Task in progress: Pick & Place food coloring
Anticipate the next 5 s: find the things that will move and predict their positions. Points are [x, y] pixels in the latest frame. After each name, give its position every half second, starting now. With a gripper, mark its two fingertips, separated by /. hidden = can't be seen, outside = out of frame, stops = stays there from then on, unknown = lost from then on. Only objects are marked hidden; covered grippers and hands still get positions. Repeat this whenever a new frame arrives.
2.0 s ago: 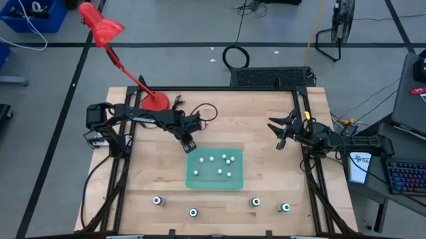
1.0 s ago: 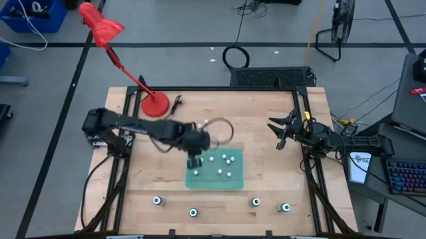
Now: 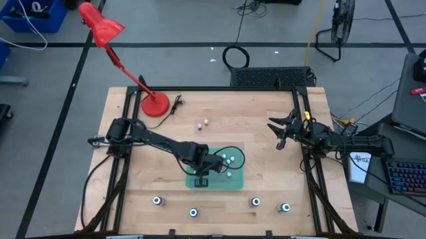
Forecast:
robot's left gripper: [207, 168]/[207, 170] [207, 169]/[207, 171] [208, 167]/[208, 172] [206, 151]/[207, 159] [197, 116]/[200, 123] [198, 119]/[201, 125] [198, 122]/[201, 128] [198, 123]/[200, 129] [198, 123]/[200, 129] [198, 124]/[200, 129] [197, 125]/[197, 127]

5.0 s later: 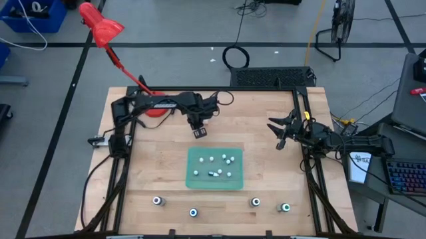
robot's left gripper: [196, 125]/[197, 127] [196, 144]/[196, 146] [196, 161]/[197, 164] [197, 166]/[198, 168] [195, 161]/[196, 168] [197, 142]/[198, 150] [205, 114]/[208, 121] [205, 114]/[208, 120] [205, 118]/[207, 125] stops

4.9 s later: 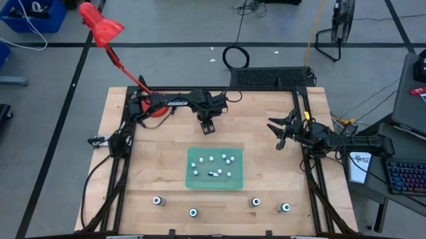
robot's left gripper: [205, 118]/[206, 124] [204, 122]/[205, 124] [206, 147]/[206, 150] [207, 164]/[207, 166] [207, 164]/[207, 171] [208, 156]/[206, 167] [196, 129]/[196, 141] [169, 113]/[173, 122] [167, 118]/[170, 127] [170, 142]/[167, 152] [170, 138]/[170, 148]

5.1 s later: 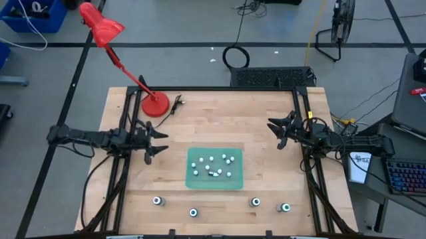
robot's right gripper: [267, 124]/[269, 120] [267, 135]/[267, 131] [269, 175]/[269, 172] [274, 213]/[278, 212] [292, 213]/[292, 213] [291, 215]/[294, 213] [287, 211]/[296, 206] [279, 213]/[288, 208] stops

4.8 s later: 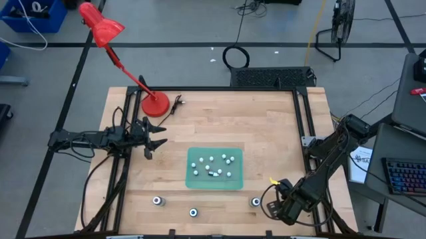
large green food coloring bottle: hidden hidden hidden [256, 162] hidden hidden hidden hidden hidden hidden [236, 169]
robot's right gripper: [280, 212]/[289, 208] [283, 210]/[288, 208] [276, 194]/[280, 192] [261, 164]/[264, 160] [231, 158]/[233, 153] [240, 162]/[242, 157] [236, 168]/[238, 163] [237, 170]/[238, 166] [235, 172]/[238, 164] [250, 189]/[256, 182] [254, 201]/[259, 193]

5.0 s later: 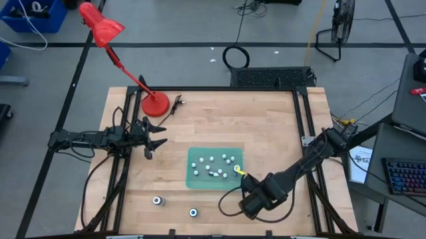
large dark food coloring bottle: hidden hidden hidden hidden [237, 188] [227, 179] hidden hidden hidden [230, 181] [230, 181]
robot's right gripper: [254, 201]/[259, 193] [252, 203]/[258, 196] [254, 205]/[259, 197] [255, 203]/[257, 199] [243, 189]/[245, 184] [235, 177]/[237, 172] [235, 180]/[236, 175] [239, 181]/[240, 176] [237, 185]/[240, 175] [244, 173]/[246, 163] [267, 156]/[273, 147]

